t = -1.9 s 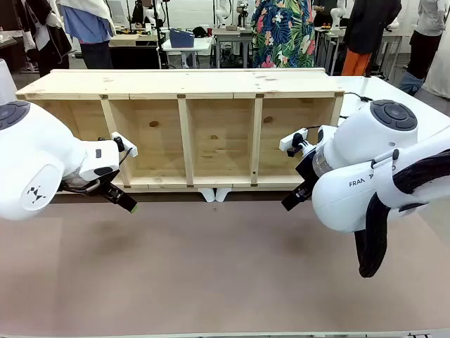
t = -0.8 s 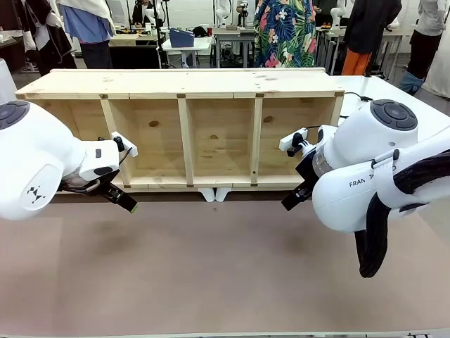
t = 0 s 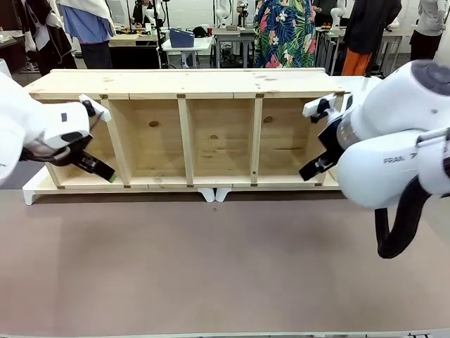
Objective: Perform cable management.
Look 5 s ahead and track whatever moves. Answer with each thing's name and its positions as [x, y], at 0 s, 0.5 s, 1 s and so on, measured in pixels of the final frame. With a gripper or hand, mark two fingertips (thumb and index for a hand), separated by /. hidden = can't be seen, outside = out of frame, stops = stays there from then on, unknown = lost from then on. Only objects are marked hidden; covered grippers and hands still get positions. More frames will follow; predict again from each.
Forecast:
hand on the left: outside outside outside outside [347, 11]/[354, 13] [304, 5]/[310, 7] outside [58, 9]/[51, 15] outside outside outside
hand on the right: outside outside outside outside outside [290, 57]/[288, 64] [249, 50]/[247, 57] [203, 55]/[203, 60] outside outside outside
robot's left gripper: [119, 183]/[93, 169] [80, 152]/[50, 136] [8, 114]/outside outside outside stops
robot's right gripper: [329, 167]/[302, 181] [362, 132]/[329, 145] [417, 92]/[375, 105] [439, 99]/[396, 109] stops

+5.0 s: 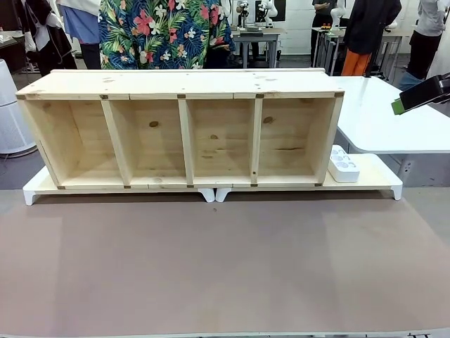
black power cable with plug: hidden hidden hidden hidden [158, 201] [155, 207] [151, 214] [162, 226] [158, 228] [154, 230] [154, 230]

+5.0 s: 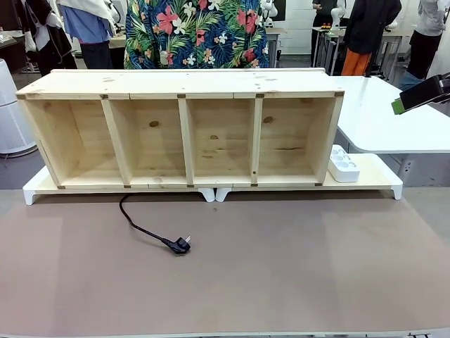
robot's right gripper: [439, 99]/[395, 109] [439, 99]/[395, 109] [418, 98]/[377, 114] [373, 96]/[337, 119] [295, 108]/[266, 135] [245, 116]/[217, 144] [217, 136]/[192, 163] [198, 160]/[173, 186] [190, 182]/[166, 208] stops

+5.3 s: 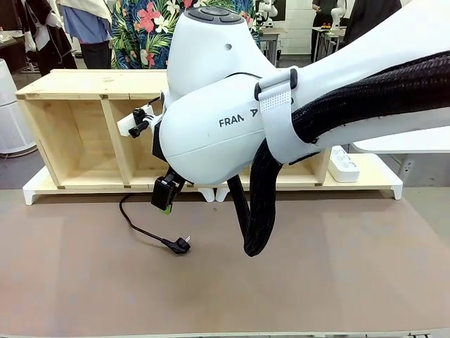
robot's right gripper: [189, 183]/[165, 210] [170, 191]/[150, 216] [160, 206]/[143, 229] [160, 221]/[146, 245] [167, 226]/[154, 251] [171, 233]/[158, 257] [174, 236]/[165, 256] [168, 242]/[165, 249] stops

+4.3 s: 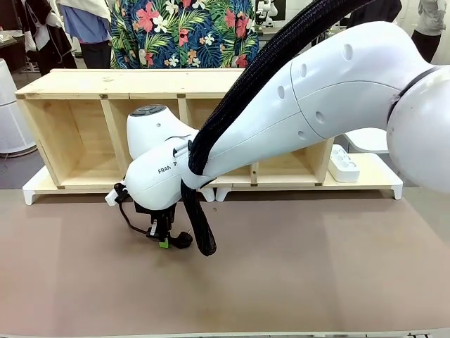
black power cable with plug: [155, 227] [155, 227] [155, 227] [155, 226] [160, 224] [169, 223] [184, 228] [198, 233] [209, 235] [221, 237] [231, 237]
robot's right gripper: [167, 243]/[165, 247] [167, 243]/[165, 246] [167, 243]/[165, 246] [167, 242]/[165, 246] [167, 236]/[165, 239] [173, 234]/[171, 238] [184, 239]/[182, 245] [206, 251]/[203, 257] [234, 253]/[230, 259] [235, 247]/[231, 252] [235, 248]/[231, 252]

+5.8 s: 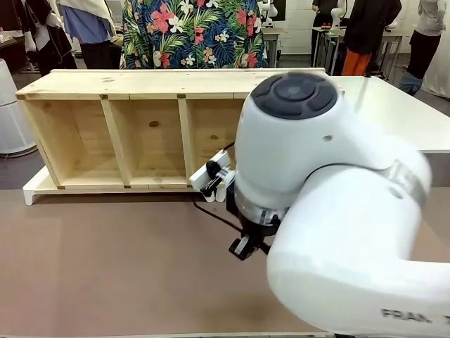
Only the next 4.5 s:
black power cable with plug: [243, 232] [276, 200] [304, 180] [324, 170] [323, 165] [312, 162] [311, 162] [311, 162] [315, 150] [311, 142]
robot's right gripper: [254, 246]/[250, 251] [302, 206]/[296, 210] [360, 172]/[353, 175] [397, 166]/[391, 167] [400, 156]/[394, 157] [389, 151]/[383, 152] [386, 151]/[381, 152] [386, 151]/[381, 152] [392, 132]/[387, 133] [388, 116]/[383, 117]

